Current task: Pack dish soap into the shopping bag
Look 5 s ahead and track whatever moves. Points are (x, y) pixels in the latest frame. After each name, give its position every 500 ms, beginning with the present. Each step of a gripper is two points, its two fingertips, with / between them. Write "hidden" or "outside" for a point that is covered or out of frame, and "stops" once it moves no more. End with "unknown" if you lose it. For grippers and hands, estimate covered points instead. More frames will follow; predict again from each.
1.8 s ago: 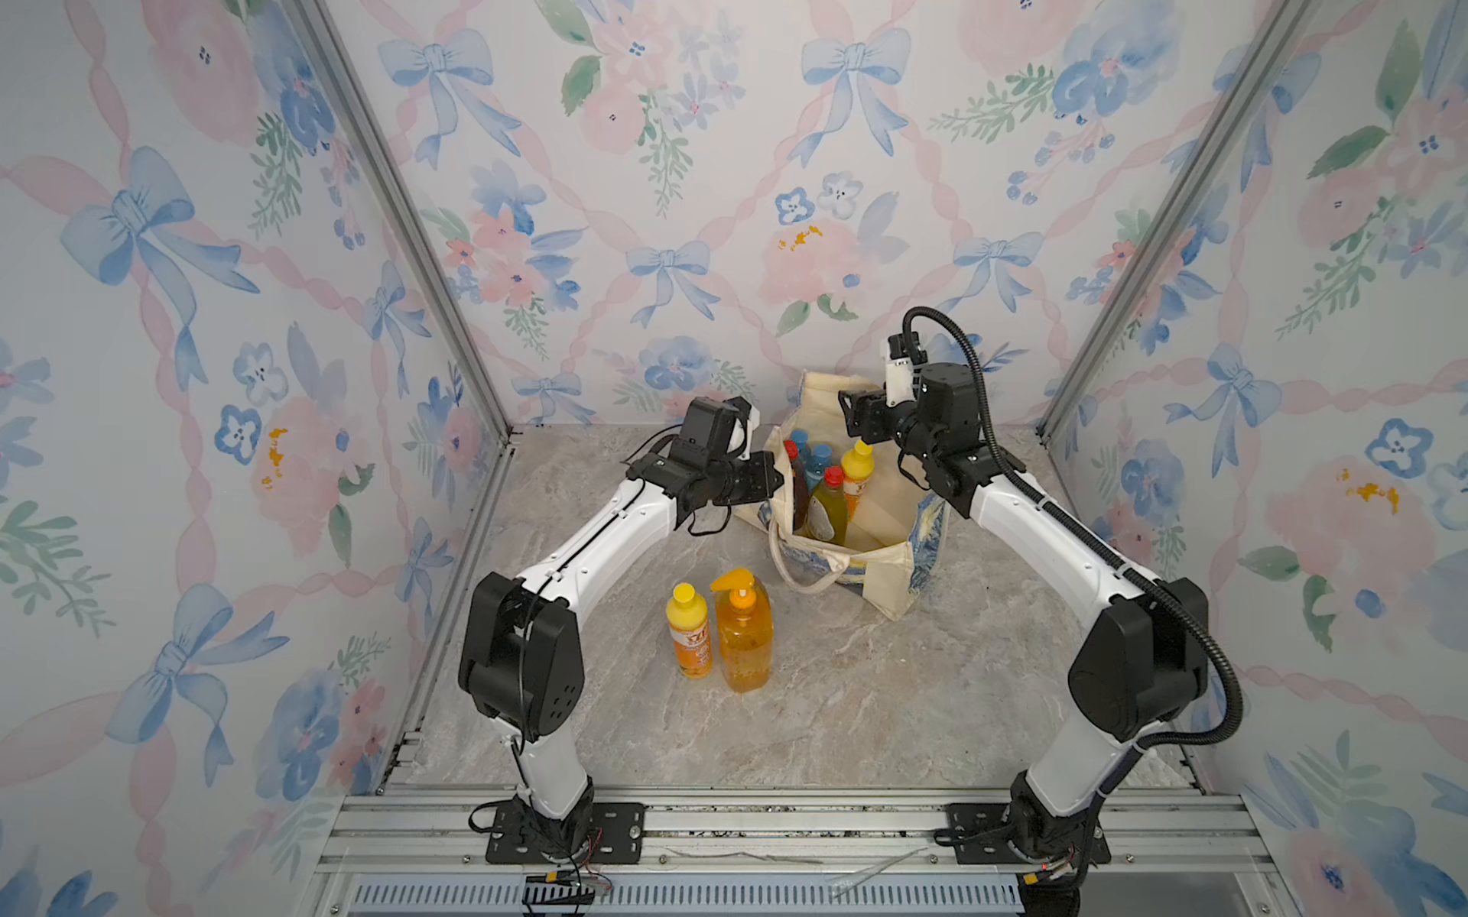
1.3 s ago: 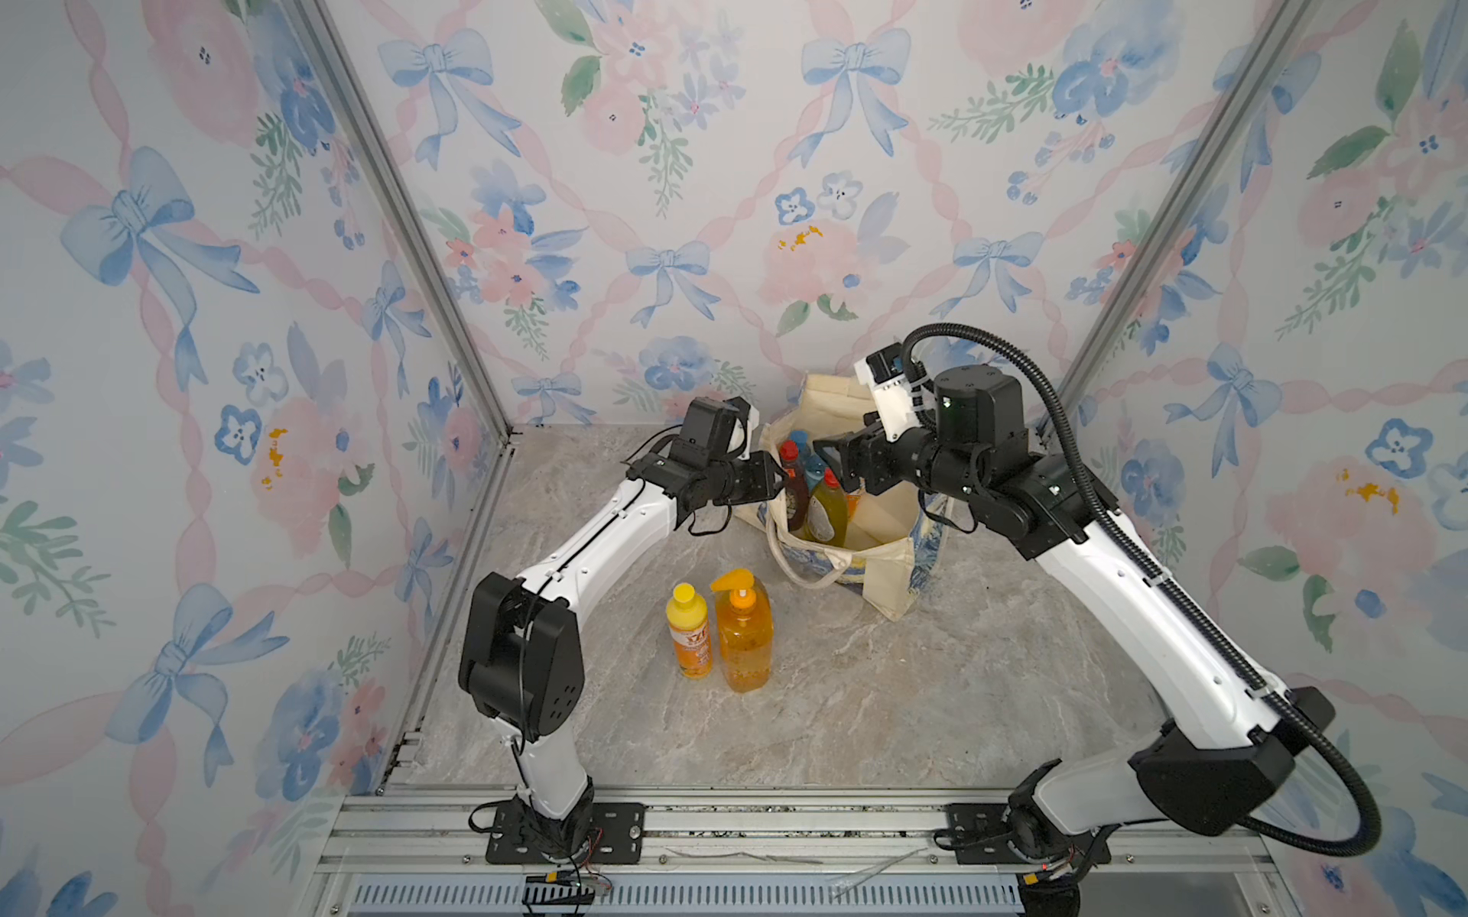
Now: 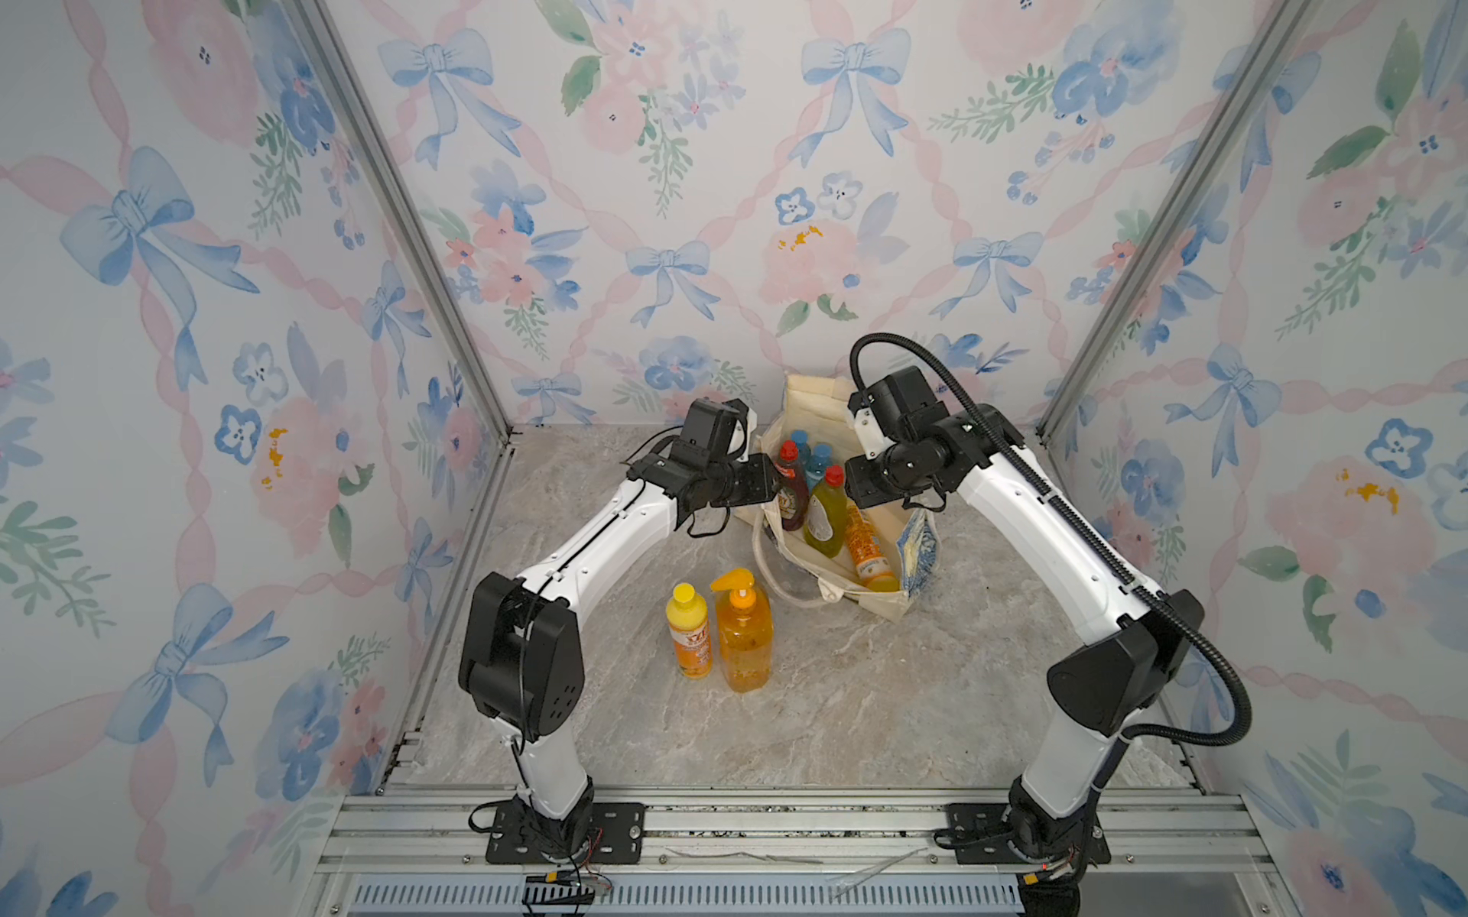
robot's left gripper: (769, 484)/(785, 482) (776, 492)/(782, 491) (781, 494)/(784, 494) (784, 492)/(787, 491) (784, 491)/(787, 491) (777, 491)/(786, 490) (778, 492)/(788, 492) (779, 496)/(786, 496) (782, 503)/(785, 503) (775, 508)/(781, 509) (761, 519)/(768, 521)
robot's right gripper: (847, 491)/(872, 484) (854, 542)/(879, 534) (858, 544)/(887, 536) (854, 557)/(885, 549) (861, 544)/(893, 539) (867, 510)/(898, 509) (852, 535)/(881, 536) (856, 560)/(884, 561) stops

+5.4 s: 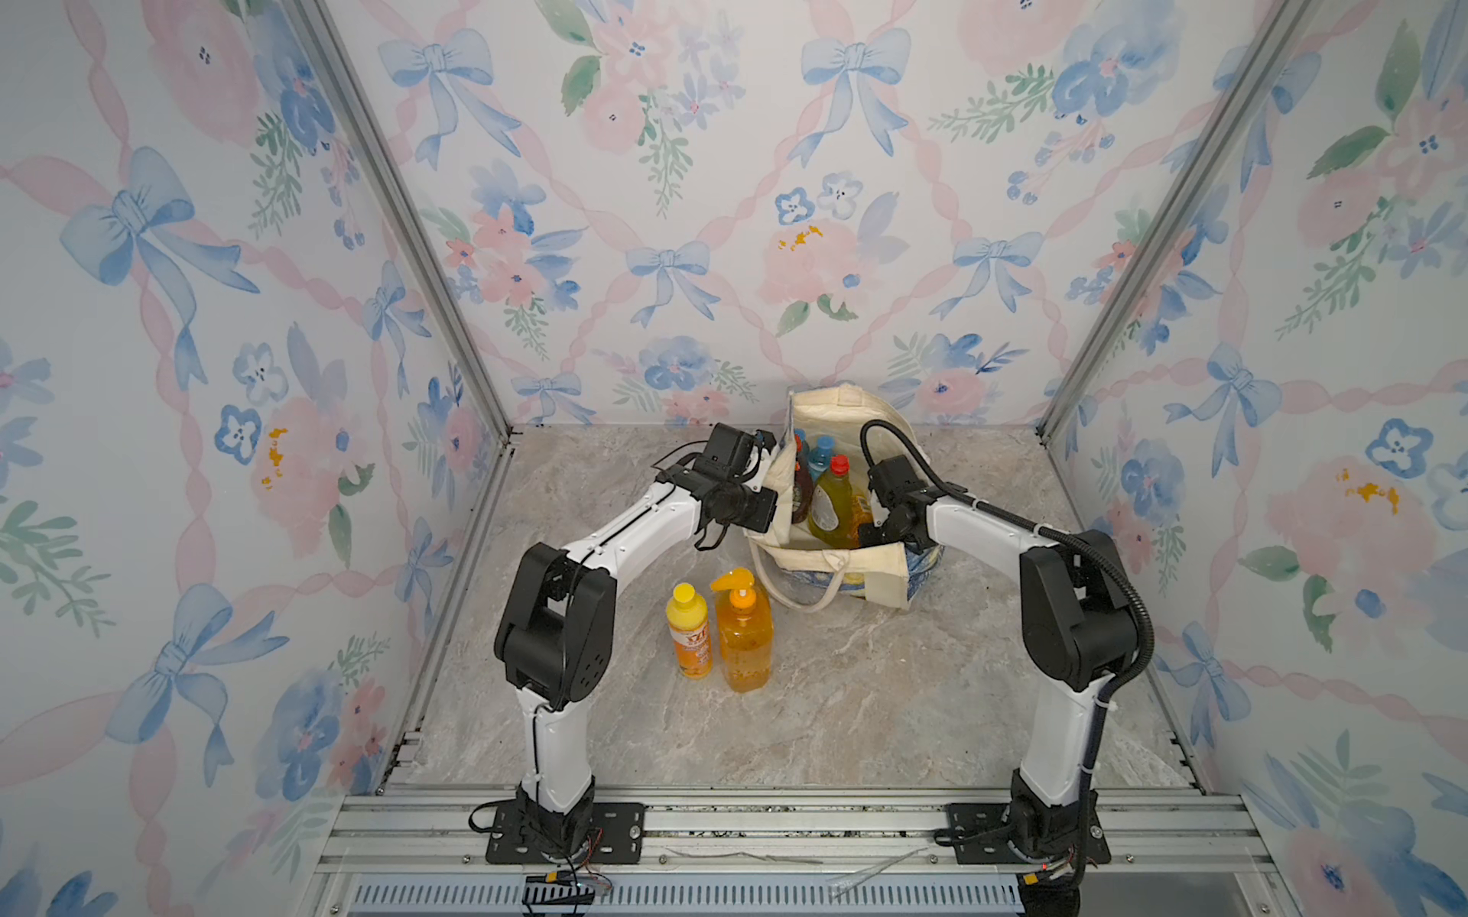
orange dish soap bottle with yellow cap: (869, 532) (873, 524) (878, 515) (880, 519) (876, 557) stops
robot's right gripper: (865, 558)/(885, 557) (865, 557)/(886, 556) (874, 531)/(896, 529) (883, 503)/(905, 502) (898, 494)/(899, 494) (869, 525)/(884, 523) (868, 521)/(896, 515) (869, 471)/(903, 462) (838, 556)/(868, 548) (861, 573)/(900, 567) (864, 587)/(900, 583)

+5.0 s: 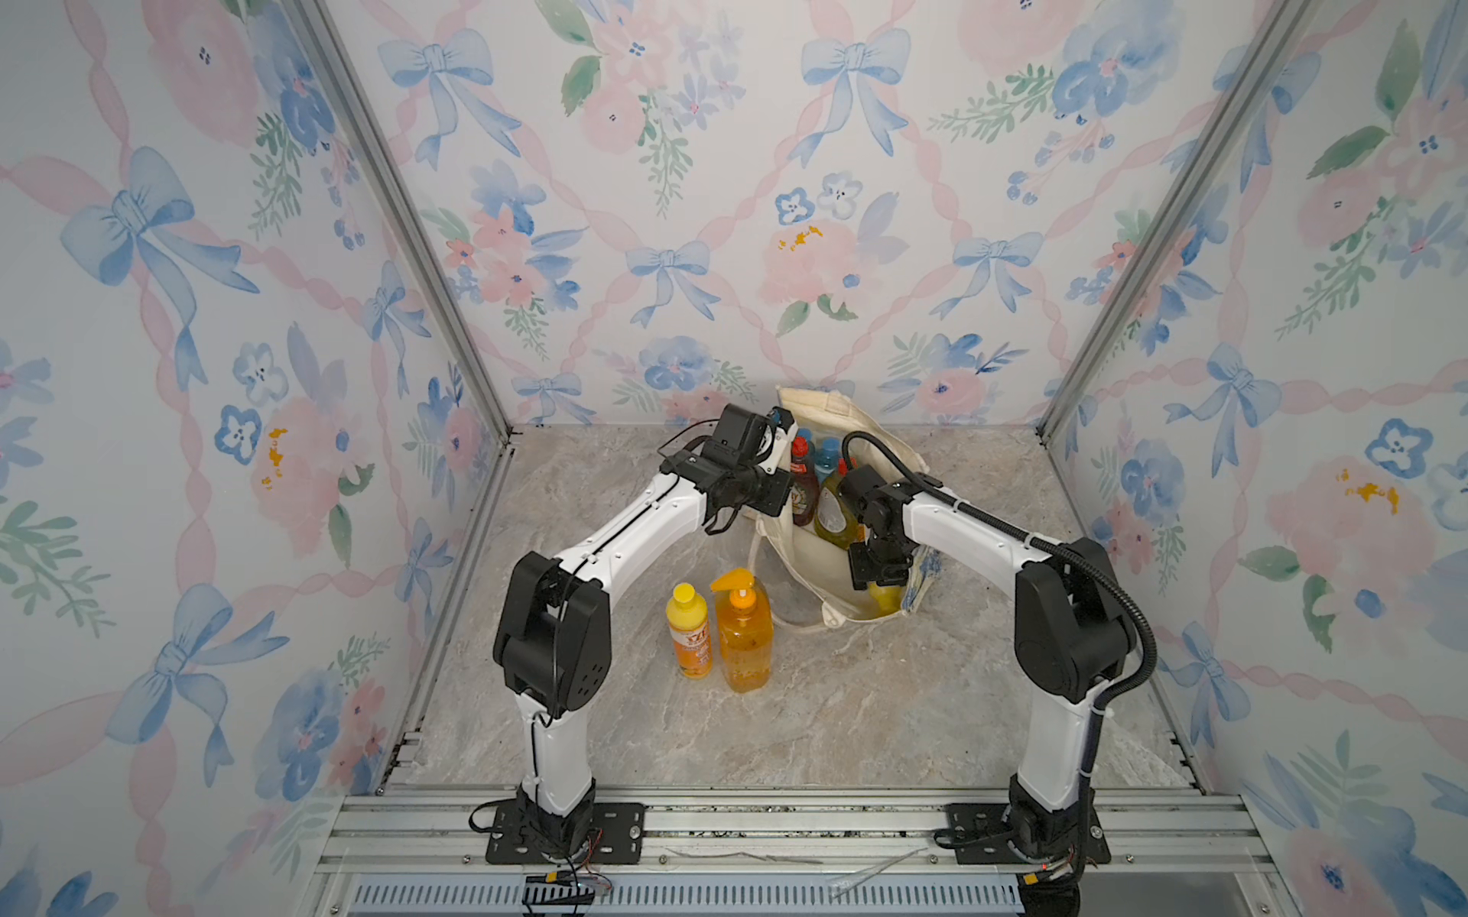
orange dish soap bottle with yellow cap: (881, 564) (878, 564) (879, 557) (885, 539) (890, 520) (890, 509) (881, 550) stops
robot's right gripper: (864, 587)/(900, 583) (866, 588)/(897, 587) (876, 580)/(890, 580) (886, 559)/(902, 559) (887, 534)/(903, 533) (890, 511)/(906, 512) (899, 498)/(900, 498) (858, 512)/(880, 508) (844, 571)/(870, 567) (878, 586)/(910, 587) (864, 561)/(909, 567)

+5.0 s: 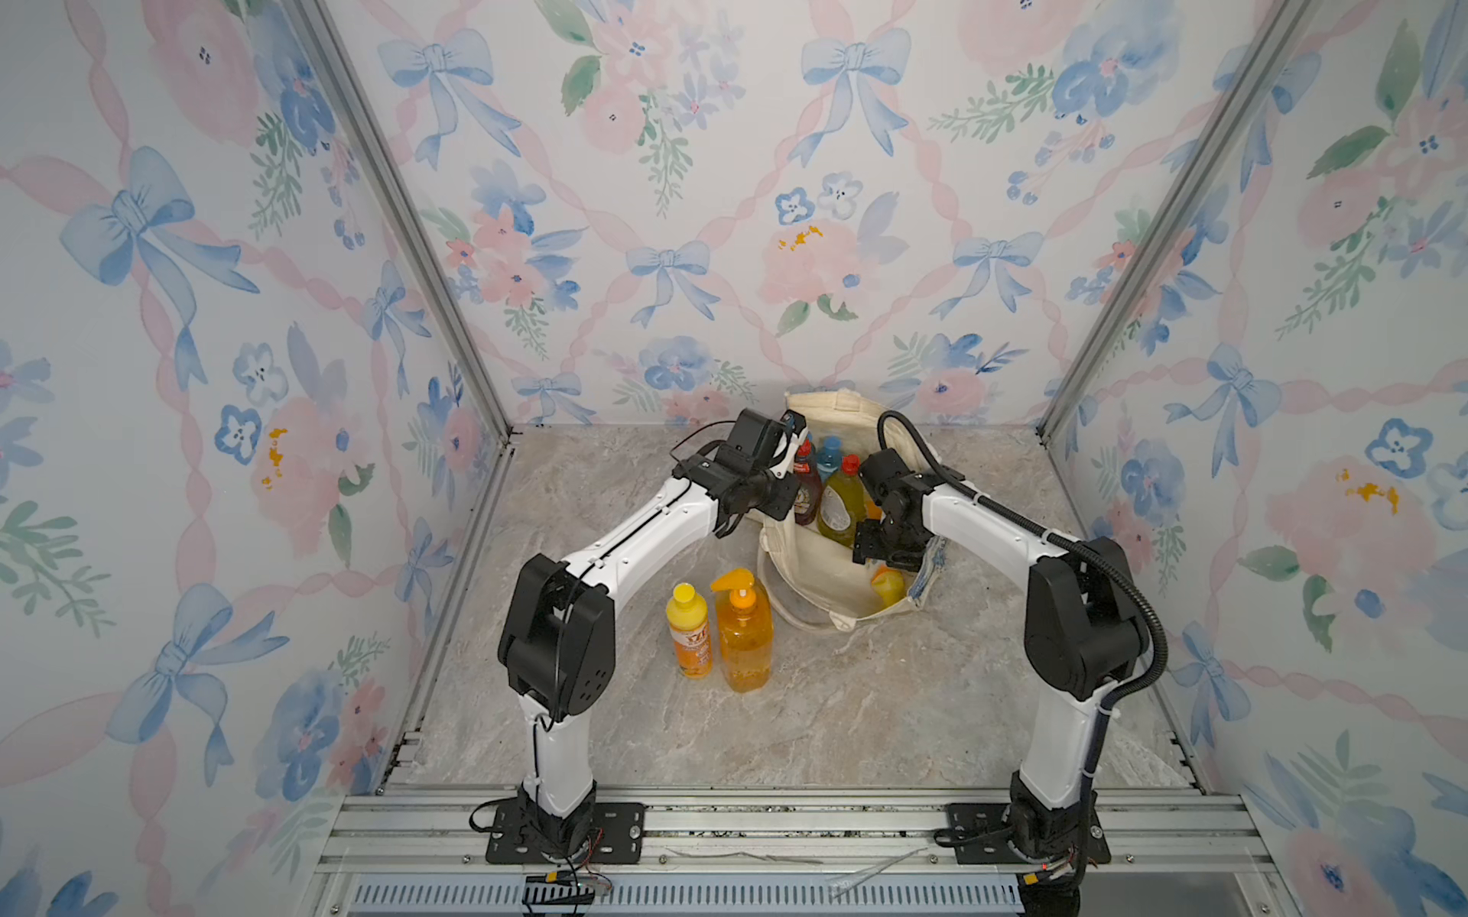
orange dish soap bottle with yellow cap: (881, 557) (881, 559) (879, 561) (886, 541) (891, 516) (894, 496) (889, 464) (879, 402) (867, 433) (894, 476) (896, 508)
robot's left gripper: (779, 484)/(791, 490) (780, 488)/(792, 494) (780, 492)/(792, 498) (778, 490)/(790, 496) (772, 482)/(792, 492) (771, 475)/(792, 486) (769, 467)/(797, 481) (760, 410)/(806, 424) (784, 361)/(834, 398) (812, 427)/(831, 481) (851, 429)/(858, 495)
robot's right gripper: (864, 561)/(909, 567) (862, 569)/(902, 574) (864, 573)/(889, 576) (873, 567)/(900, 569) (877, 535)/(904, 541) (875, 521)/(899, 530) (867, 474)/(889, 482) (860, 422)/(883, 425) (846, 449)/(867, 453) (878, 493)/(898, 503) (873, 523)/(892, 540)

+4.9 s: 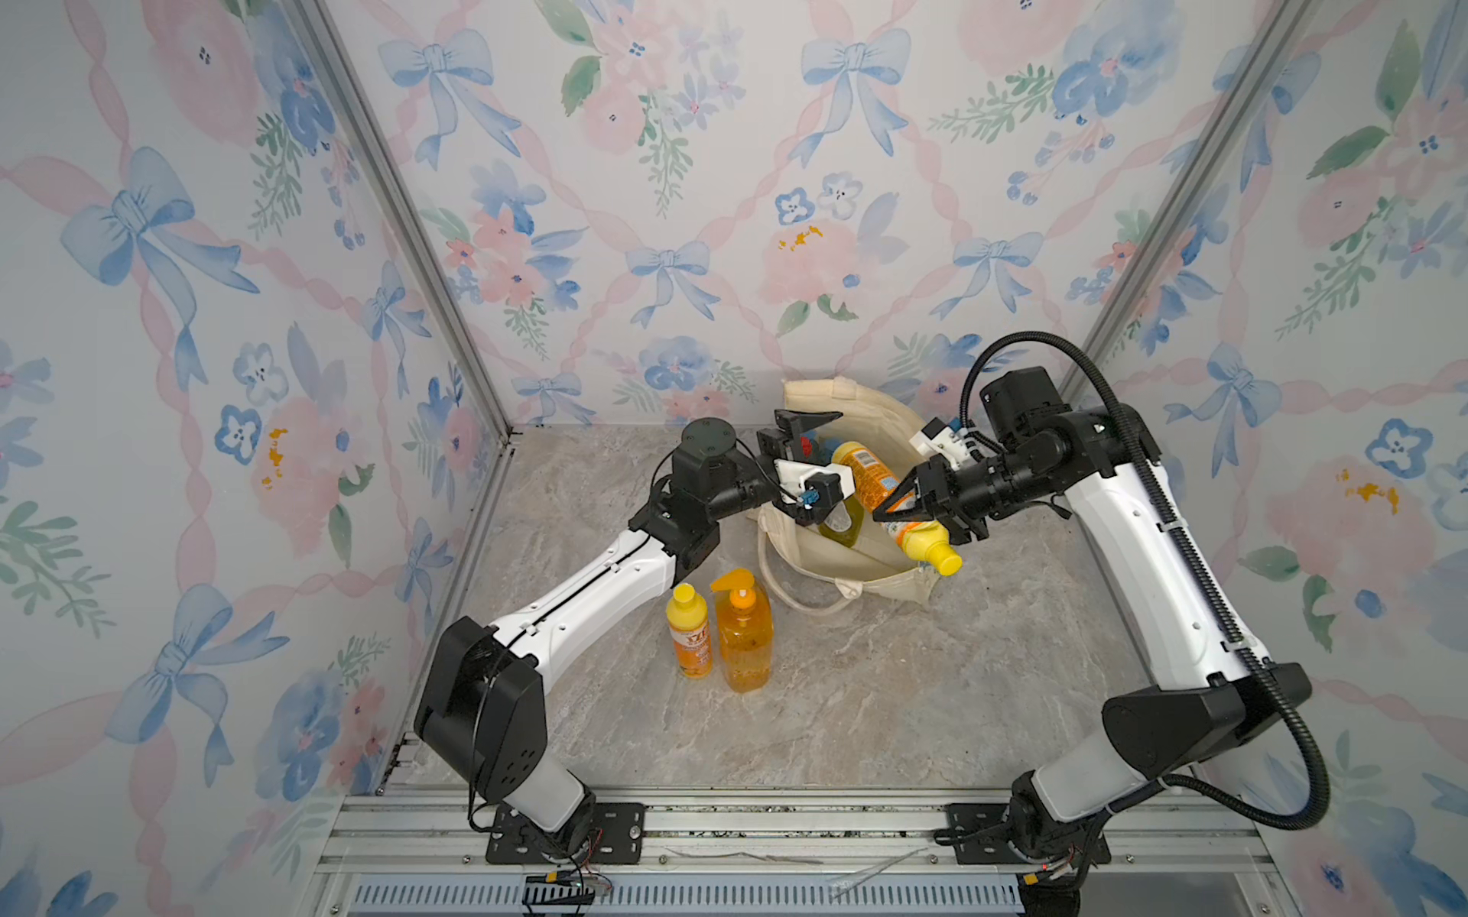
orange dish soap bottle with yellow cap: (897, 507) (892, 514) (887, 519) (881, 525) (875, 500) (872, 461) (867, 446) (864, 443) (862, 440) (862, 442) (883, 453)
robot's left gripper: (842, 417)/(853, 485) (856, 443)/(856, 509) (852, 459)/(850, 524) (866, 468)/(864, 509) (860, 474)/(859, 496) (846, 453)/(854, 478) (844, 458)/(857, 481) (845, 458)/(859, 480) (843, 450)/(858, 472) (834, 429)/(870, 479) (790, 391)/(847, 435)
robot's right gripper: (875, 518)/(894, 533) (873, 522)/(892, 540) (862, 523)/(879, 541) (854, 521)/(870, 540) (852, 494)/(868, 522) (927, 369)/(948, 386) (917, 368)/(960, 361) (865, 399)/(904, 393) (847, 411)/(886, 405) (860, 410)/(875, 408) (877, 423)/(899, 417)

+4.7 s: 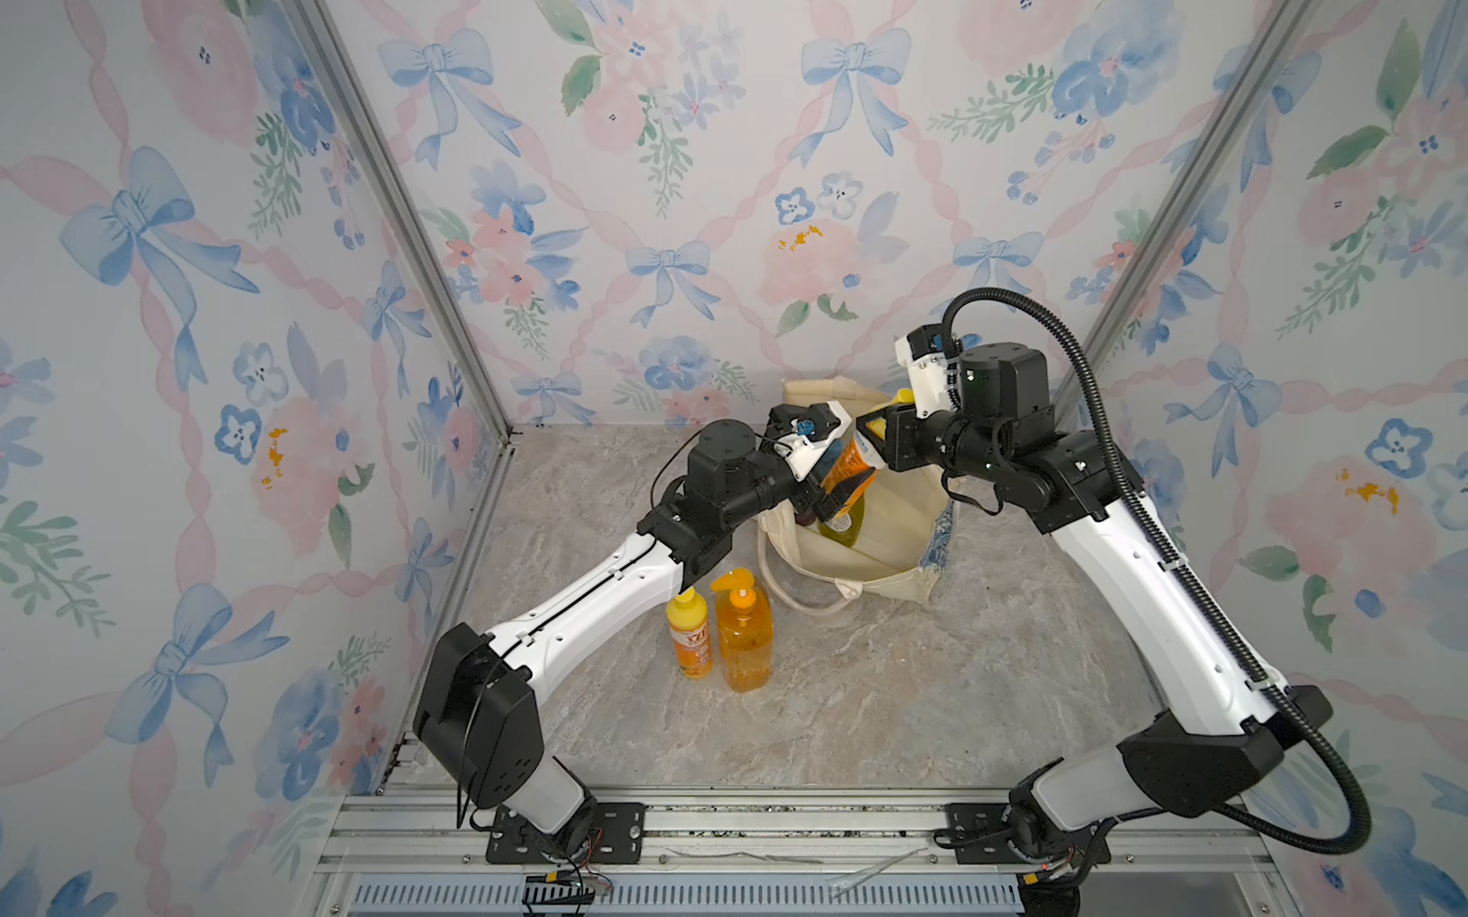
orange dish soap bottle with yellow cap: (862, 445) (897, 458) (897, 461) (887, 467) (877, 473) (871, 477) (870, 476) (872, 472) (872, 472) hidden (872, 470)
robot's left gripper: (828, 413)/(871, 470) (770, 379)/(833, 408) (749, 445)/(794, 459) (774, 466)/(784, 470) (790, 460)/(792, 460) (791, 459)/(792, 460) (788, 459)/(795, 462) (782, 451)/(803, 459) (742, 414)/(803, 431) (601, 430)/(666, 417) (561, 459)/(628, 440)
robot's right gripper: (862, 421)/(881, 418) (888, 425)/(910, 420) (887, 427)/(908, 423) (866, 435)/(885, 432) (862, 440)/(881, 438) (861, 447)/(879, 444) (855, 426)/(888, 422) (859, 384)/(898, 379) (820, 442)/(869, 423) (713, 509)/(752, 477) (647, 596)/(680, 556)

